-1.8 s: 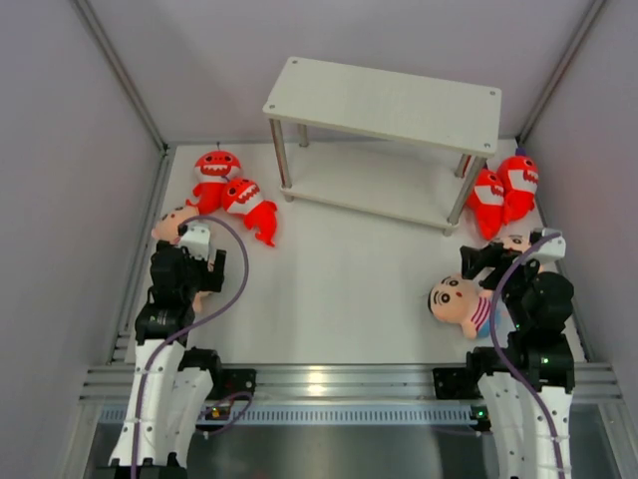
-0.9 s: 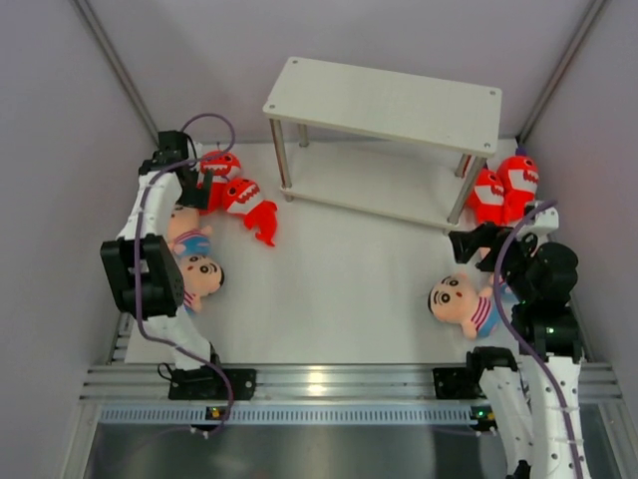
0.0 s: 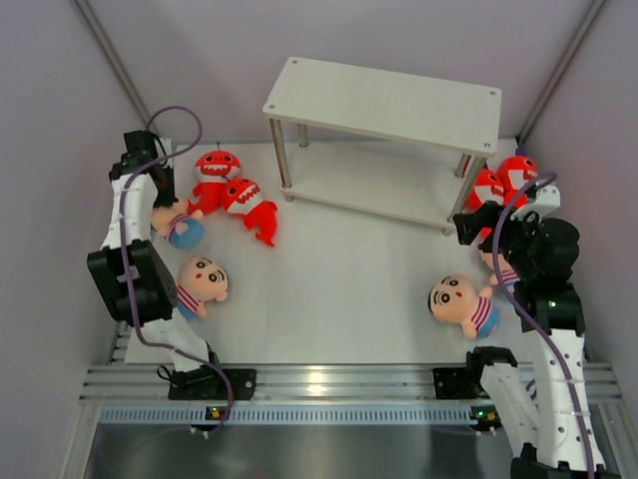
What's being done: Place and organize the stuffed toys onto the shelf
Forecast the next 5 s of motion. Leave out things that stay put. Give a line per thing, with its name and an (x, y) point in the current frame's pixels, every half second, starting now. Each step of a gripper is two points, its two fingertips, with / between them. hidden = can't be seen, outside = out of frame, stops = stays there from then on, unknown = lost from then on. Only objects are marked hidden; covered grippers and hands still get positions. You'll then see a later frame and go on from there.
boy doll in striped shirt: (175, 223) (206, 190) (216, 185) (222, 199) (298, 228) (331, 211) (333, 171) stops
boy doll in striped shirt: (464, 305) (464, 305) (464, 305) (464, 305) (464, 305) (464, 305) (464, 305) (464, 305) (464, 305) (446, 294) (384, 269)
robot's left gripper: (167, 206)/(169, 206) (186, 155)/(189, 155) (212, 165)/(214, 165) (214, 168)/(216, 168) (199, 186)/(233, 189) (194, 188)/(229, 191) (193, 189)/(228, 193) (193, 192)/(228, 196) (192, 200)/(227, 205) stops
robot's right gripper: (456, 214)/(487, 217) (313, 190)/(343, 167) (219, 211)/(244, 190) (225, 211)/(225, 210) (315, 255)/(316, 255) (337, 194)/(338, 194) (336, 184)/(338, 184) (326, 185)/(355, 185) (411, 252)/(448, 255) (452, 299)/(462, 303) (365, 257)/(370, 259)

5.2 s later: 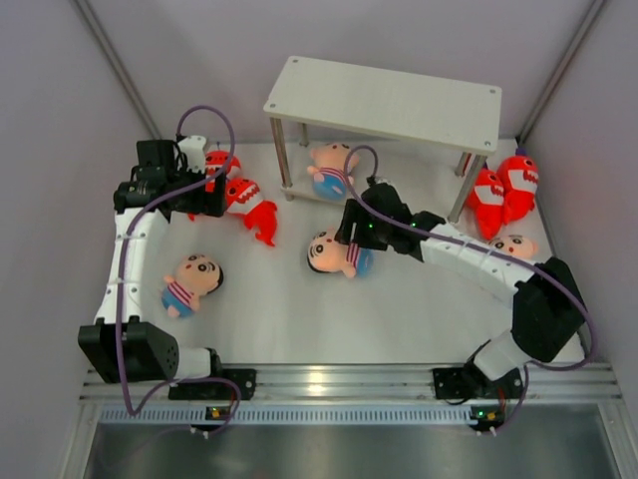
boy doll in striped shirt: (339, 253) (328, 255) (335, 242) (366, 188) (380, 187) (384, 183) (387, 181) stops
robot's left gripper: (191, 201)/(226, 206) (191, 201)/(226, 206) (180, 207)/(216, 213) (167, 228)/(203, 231) (168, 227)/(204, 230) (168, 227)/(204, 230) (171, 224)/(207, 228) (210, 191)/(240, 197) (241, 202)/(241, 202) (221, 198)/(221, 198) (226, 202)/(226, 202)
robot's right gripper: (336, 238)/(359, 241) (342, 262)/(359, 242) (348, 257)/(349, 256) (376, 201)/(376, 201) (387, 201)/(387, 202) (382, 191)/(390, 196) (372, 183)/(400, 195) (369, 177)/(403, 187) (361, 190)/(396, 192) (258, 226)/(286, 203) (249, 220)/(254, 216)

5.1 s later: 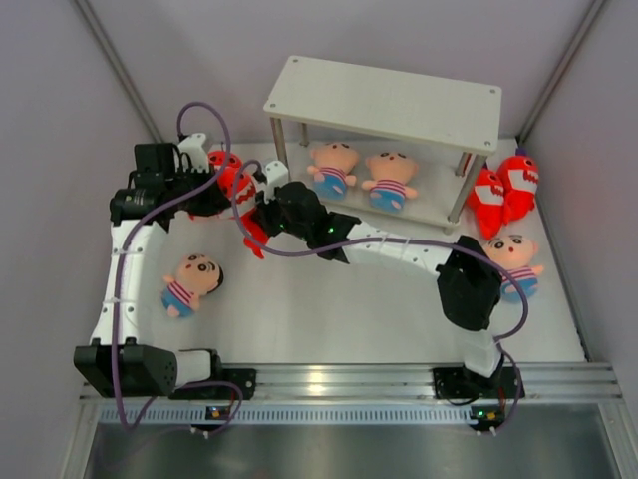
red shark plush: (245, 205) (293, 124) (434, 72) (470, 86) stops
red shark plush: (516, 188) (516, 188) (516, 188) (516, 188) (516, 188) (516, 188) (516, 188) (521, 188) (542, 214) (569, 317) (584, 325)
robot's left gripper: (229, 203)/(229, 203) (171, 179)/(212, 180) (164, 195)/(205, 198) (168, 200)/(208, 203) (176, 202)/(215, 206) (181, 205)/(218, 208) (185, 208)/(222, 212) (186, 210)/(223, 213) (185, 210)/(222, 213) (187, 214)/(223, 218) (193, 213)/(228, 217)
robot's right gripper: (253, 216)/(253, 216) (292, 135)/(293, 135) (486, 77)/(487, 78) (455, 103)/(476, 109) (463, 89)/(511, 95) (568, 160)/(589, 172) (517, 208)/(541, 224) (518, 215)/(519, 215) (589, 148)/(589, 148) (601, 142)/(605, 146) (554, 271)/(571, 308)

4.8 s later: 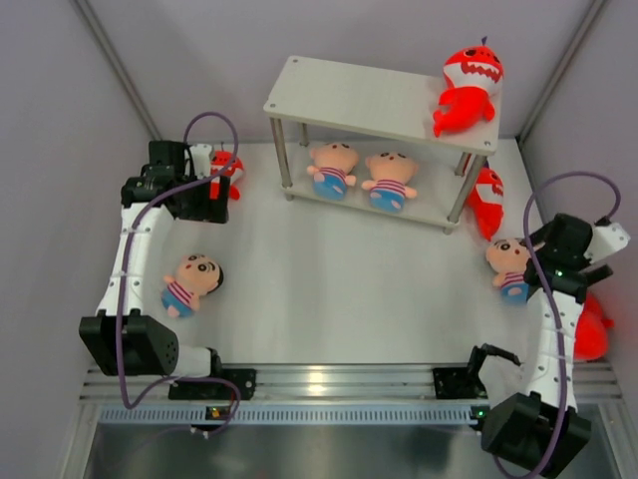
red shark plush: (584, 325) (584, 325) (584, 319) (581, 229) (511, 115) (395, 146) (281, 205) (269, 204) (257, 197) (237, 180) (238, 174)
robot's left gripper: (192, 214)/(227, 218) (193, 212)/(228, 217) (192, 212)/(227, 217) (196, 212)/(230, 217) (221, 187)/(250, 196) (231, 179)/(258, 190) (234, 173)/(260, 189) (242, 176)/(264, 194) (254, 184)/(254, 184) (226, 173)/(226, 173) (227, 171)/(227, 171)
robot's right gripper: (544, 243)/(570, 277) (578, 290)/(587, 329) (583, 324)/(584, 330) (598, 256)/(599, 258) (562, 114)/(565, 113) (356, 137)/(357, 136) (293, 186)/(293, 185) (276, 191)/(276, 189) (263, 192)/(271, 148) (237, 241)/(262, 208) (256, 207)/(270, 197)

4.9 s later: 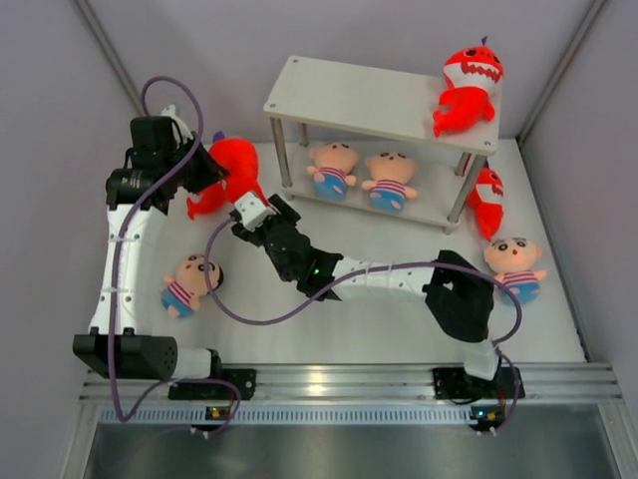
red shark plush: (237, 176) (245, 166) (300, 118) (370, 72) (369, 71) (364, 73) (371, 81) (366, 78) (371, 84) (381, 85) (399, 82)
robot's left gripper: (227, 173)/(227, 173) (217, 174)/(241, 164) (158, 138)/(201, 132) (157, 151)/(201, 147) (158, 152)/(202, 149) (166, 157)/(209, 155) (171, 157)/(213, 155) (172, 157)/(214, 155) (174, 157)/(215, 155) (176, 158)/(217, 158) (184, 176)/(218, 179)
robot's right gripper: (252, 213)/(273, 197) (266, 196)/(267, 196) (288, 151)/(288, 151) (353, 90)/(353, 90) (360, 88)/(361, 88) (364, 91)/(373, 104) (379, 90)/(391, 107) (360, 88)/(376, 107) (370, 85)/(397, 104) (365, 93)/(400, 106) (410, 102)/(451, 101)

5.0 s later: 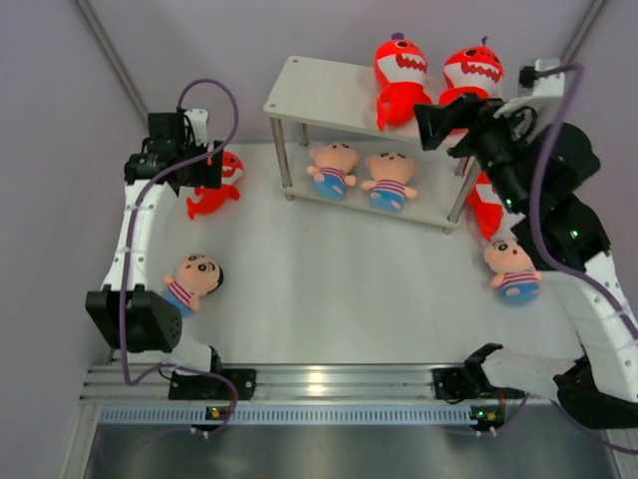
red shark plush: (216, 183) (216, 180) (214, 177) (201, 154) (182, 83) (275, 37) (324, 62) (321, 66) (321, 67) (329, 71) (332, 73)
robot's left gripper: (185, 176)/(218, 180) (187, 200)/(212, 213) (206, 199)/(212, 202) (201, 184)/(202, 184) (183, 109)/(183, 109) (286, 67)/(286, 67) (333, 99)/(334, 100) (328, 102)/(329, 102) (323, 102)/(329, 102) (312, 98)/(336, 99) (293, 82)/(329, 88)
robot's right gripper: (417, 104)/(459, 102) (427, 136)/(472, 127) (419, 146)/(463, 137) (425, 148)/(470, 139) (433, 150)/(478, 143) (429, 155)/(471, 151) (427, 157)/(468, 155) (423, 158)/(464, 156) (420, 162)/(461, 159) (421, 164)/(461, 162) (423, 190)/(462, 189)

